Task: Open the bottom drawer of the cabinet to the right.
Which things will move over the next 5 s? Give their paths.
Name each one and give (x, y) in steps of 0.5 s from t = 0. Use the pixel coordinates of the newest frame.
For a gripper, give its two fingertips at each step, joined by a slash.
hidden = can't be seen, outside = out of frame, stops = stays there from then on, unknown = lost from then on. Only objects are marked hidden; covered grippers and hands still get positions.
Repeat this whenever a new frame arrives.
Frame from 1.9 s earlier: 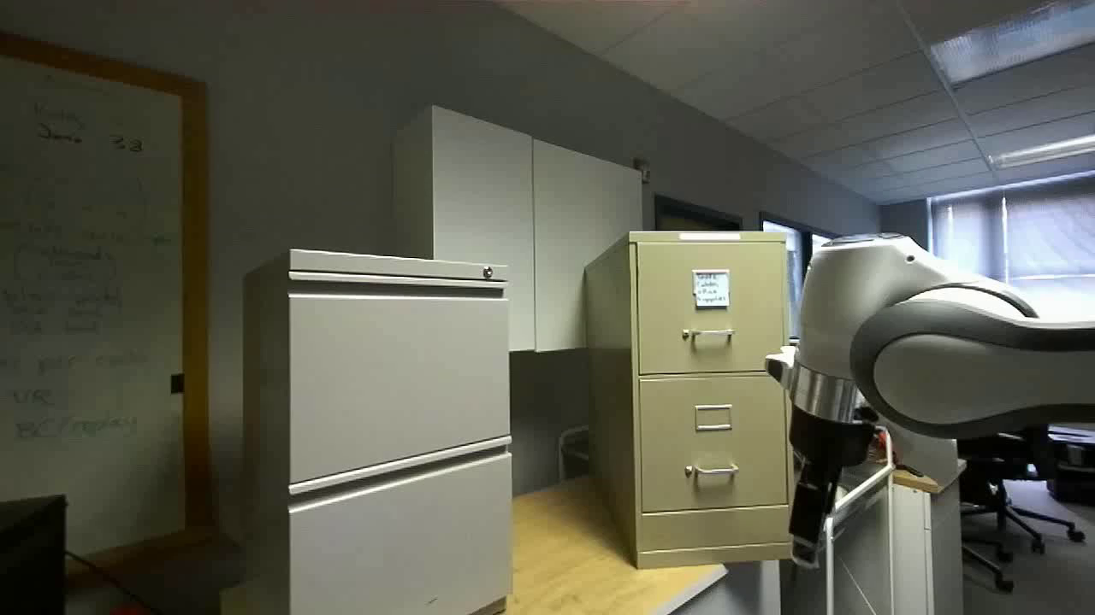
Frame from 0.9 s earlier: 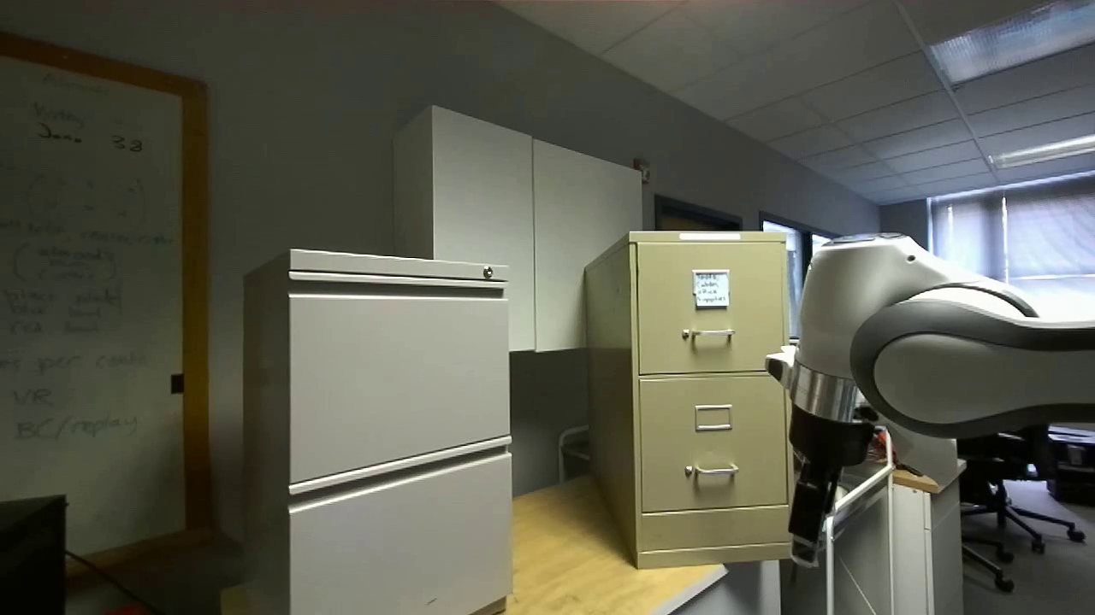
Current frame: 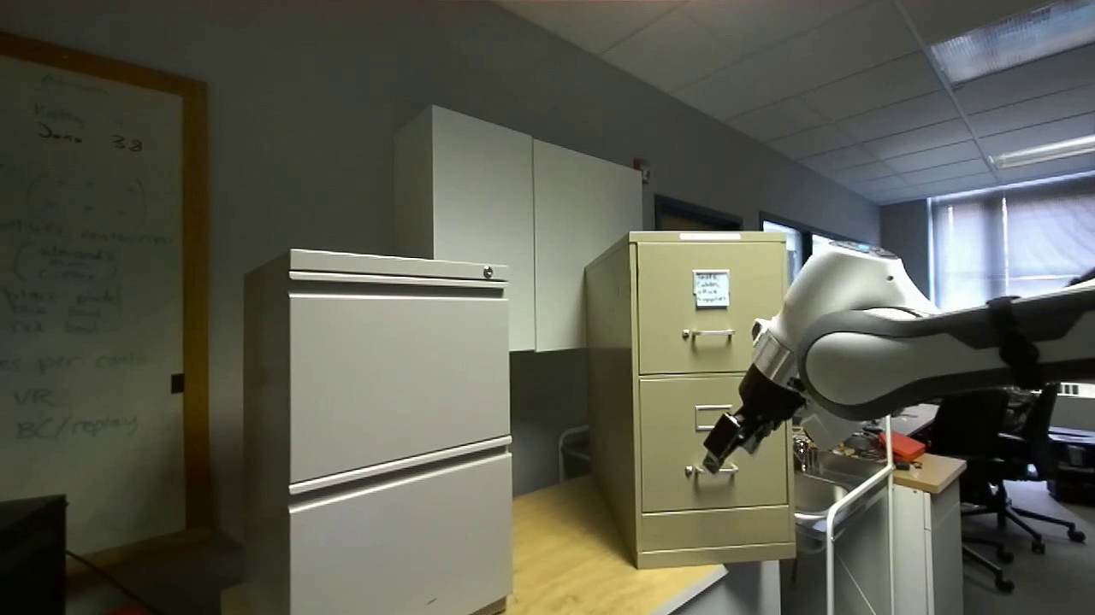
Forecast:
gripper: (746, 450)/(713, 468) (730, 443)/(692, 445) (720, 435)/(682, 425) (710, 452)/(676, 432) (719, 476)/(688, 450) (712, 503)/(684, 472) (736, 509)/(710, 475) (742, 490)/(721, 454) (737, 485)/(718, 449) (737, 486)/(719, 451) (725, 477)/(711, 450)

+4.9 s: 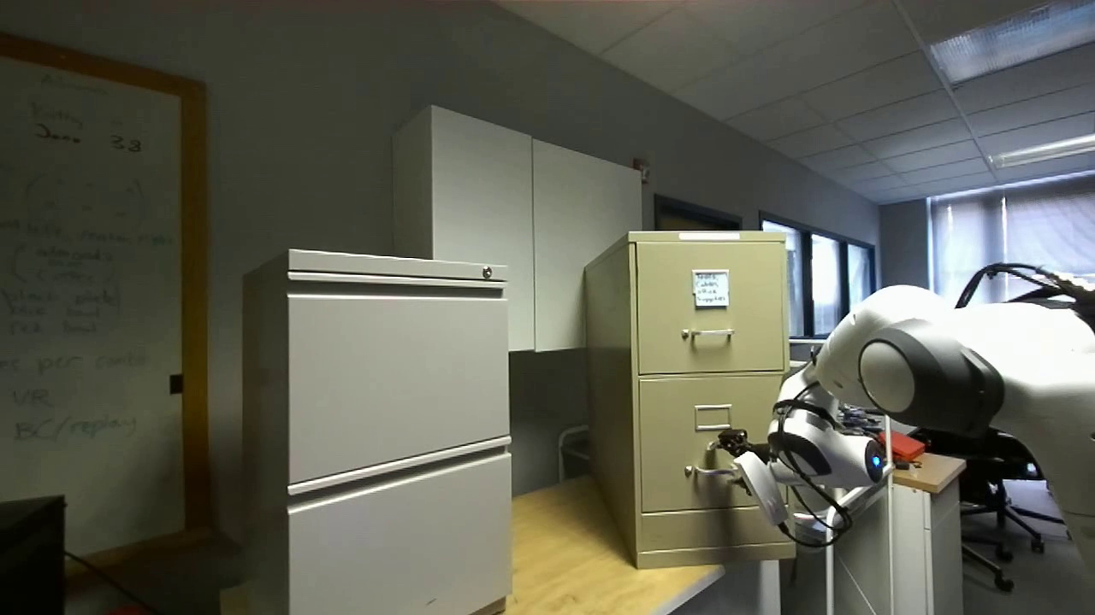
beige filing cabinet drawer: (712, 442) (712, 442) (712, 442) (712, 442) (712, 442) (712, 442) (715, 447) (720, 456) (725, 465) (734, 474) (745, 484)
gripper: (730, 479)/(713, 447) (718, 481)/(711, 468) (710, 474)/(708, 471) (702, 475)/(700, 473) (702, 476)/(700, 473) (702, 476)/(700, 473) (703, 477)/(701, 474) (712, 486)/(710, 484) (729, 503)/(727, 501) (750, 525)/(748, 522) (775, 549)/(772, 546)

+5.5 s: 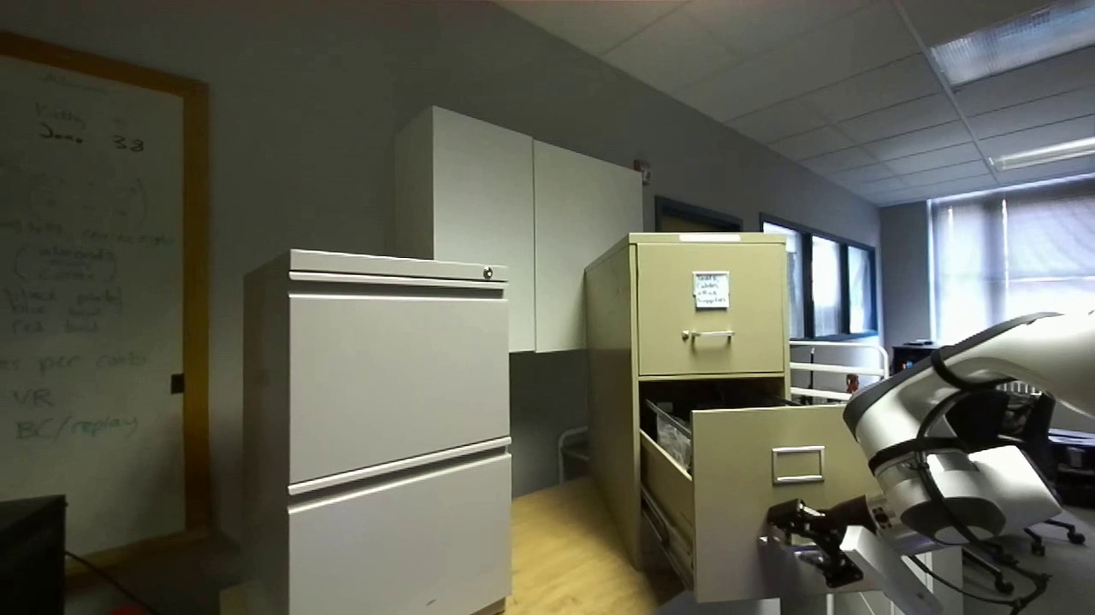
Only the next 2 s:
beige filing cabinet drawer: (756, 495) (756, 495) (762, 501) (768, 506) (773, 511)
gripper: (781, 557)/(775, 551) (804, 575)/(771, 549) (837, 580)/(782, 549) (872, 590)/(806, 559) (882, 593)/(813, 559)

